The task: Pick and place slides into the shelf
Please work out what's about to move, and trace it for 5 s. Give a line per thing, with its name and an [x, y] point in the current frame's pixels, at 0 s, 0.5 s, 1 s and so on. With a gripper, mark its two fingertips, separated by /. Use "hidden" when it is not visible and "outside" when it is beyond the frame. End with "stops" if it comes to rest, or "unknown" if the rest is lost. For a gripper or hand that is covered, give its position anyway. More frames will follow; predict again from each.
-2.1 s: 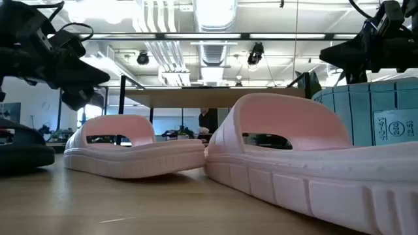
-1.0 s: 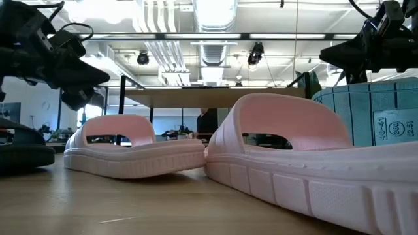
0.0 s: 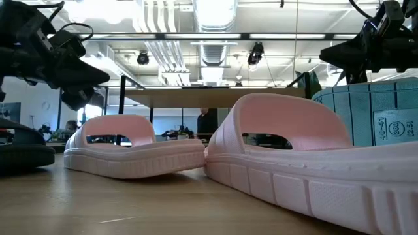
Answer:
robot's left gripper: [105, 85]/[105, 85] [105, 85]/[105, 85] [105, 85]/[105, 85] [117, 58]/[117, 58] [120, 49]/[120, 49] outside [117, 10]/[117, 10] [117, 11]/[117, 11] [117, 11]/[117, 11] [117, 13]/[117, 13] [118, 19]/[118, 19]
robot's right gripper: [319, 56]/[318, 58] [319, 56]/[318, 58] [319, 55]/[318, 57] [319, 45]/[318, 48] [323, 27]/[322, 30] outside [294, 11]/[295, 14] [338, 2]/[339, 5] outside outside outside/[412, 88]

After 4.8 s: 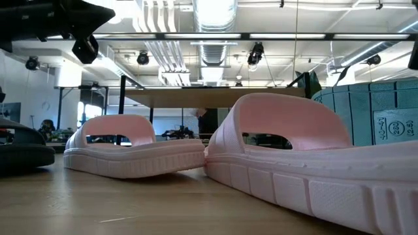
teal slide sandal: [389, 121] [389, 121] [379, 115] [329, 40] [268, 34] [252, 69] [248, 70] [249, 76] [246, 81] stops
robot's left gripper: [118, 18]/[118, 18] [119, 20]/[119, 20] [120, 23]/[120, 23] [120, 23]/[120, 23] [120, 25]/[120, 25] stops
robot's right gripper: outside/[415, 71] [404, 110]/[388, 95] [374, 109]/[373, 109] [305, 30]/[305, 30] [263, 43]/[263, 43] [248, 68]/[248, 68] [247, 60]/[248, 59] [252, 74]/[254, 72] [253, 65]/[259, 62] [216, 67]/[216, 67] [208, 76]/[209, 76]

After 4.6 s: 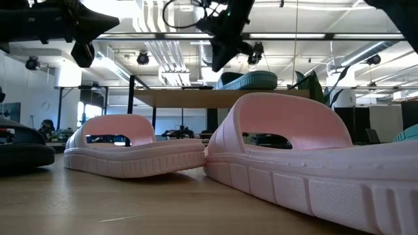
teal slide sandal: [246, 81] [250, 81] [254, 81] [256, 82] [254, 82] stops
robot's left gripper: [122, 26]/[122, 26] [122, 27]/[122, 27] [123, 30]/[123, 30] [123, 30]/[123, 30] [124, 31]/[124, 31] [124, 31]/[124, 31] [124, 31]/[124, 31] [124, 31]/[124, 31] [123, 37]/[123, 37] [117, 36]/[117, 36] [122, 37]/[122, 37]
robot's right gripper: [214, 73]/[215, 73] [211, 78]/[211, 78] [226, 82]/[226, 82] [254, 63]/[254, 63] [241, 85]/[242, 85] [233, 86]/[234, 86] [259, 55]/[260, 55] [323, 28]/[324, 28] outside outside outside

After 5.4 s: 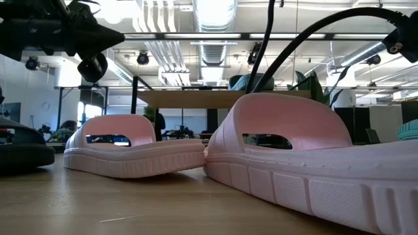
teal slide sandal: [411, 134] [411, 136] [410, 137] [410, 138] [410, 138] [410, 138] [410, 136] [407, 133] [409, 131] [389, 119] [383, 117]
robot's left gripper: [123, 36]/[123, 36] [128, 33]/[128, 33] [137, 36]/[137, 36] [137, 39]/[137, 39] [136, 38]/[136, 38] [136, 38]/[136, 38] [136, 40]/[136, 40] [136, 40]/[136, 40] [137, 40]/[137, 40] [137, 42]/[137, 42] [136, 50]/[136, 50]

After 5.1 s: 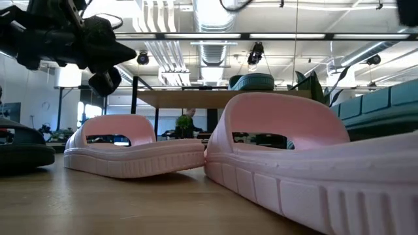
teal slide sandal: [383, 117] [383, 117] [383, 117] [383, 117] [381, 126] [384, 128] [397, 123] hidden hidden hidden hidden
pink slide sandal: [308, 166] [308, 166] [308, 166] [308, 166] [309, 166] [316, 165] stops
robot's left gripper: [134, 53]/[134, 53] outside [199, 34]/[199, 34] [253, 66]/[253, 66] [294, 111]/[294, 111] [328, 120]/[328, 120] [322, 101]/[322, 101] [315, 101]/[315, 101] [200, 93]/[200, 93] [141, 85]/[141, 85] [127, 83]/[127, 83]
robot's right gripper: [415, 24]/[416, 25] outside [413, 68]/[413, 68] outside outside outside outside outside outside outside outside

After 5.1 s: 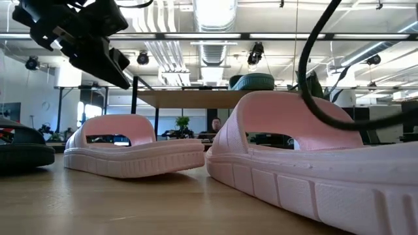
teal slide sandal: hidden [415, 138] [312, 60] [246, 38] [229, 55] [212, 73] [215, 81] stops
robot's left gripper: [127, 84]/[127, 84] [126, 66]/[126, 66] [120, 51]/[120, 51] [117, 63]/[117, 63] [121, 66]/[121, 66] [120, 67]/[120, 67] [121, 67]/[121, 67] [121, 68]/[121, 68] [121, 65]/[121, 65] stops
robot's right gripper: outside outside [297, 29]/[297, 29] [212, 30]/[212, 30] [208, 71]/[208, 71] [211, 68]/[211, 68] [217, 78]/[217, 77] [217, 79]/[220, 74] [243, 62]/[249, 61] [257, 81]/[257, 81] [260, 83]/[260, 83]

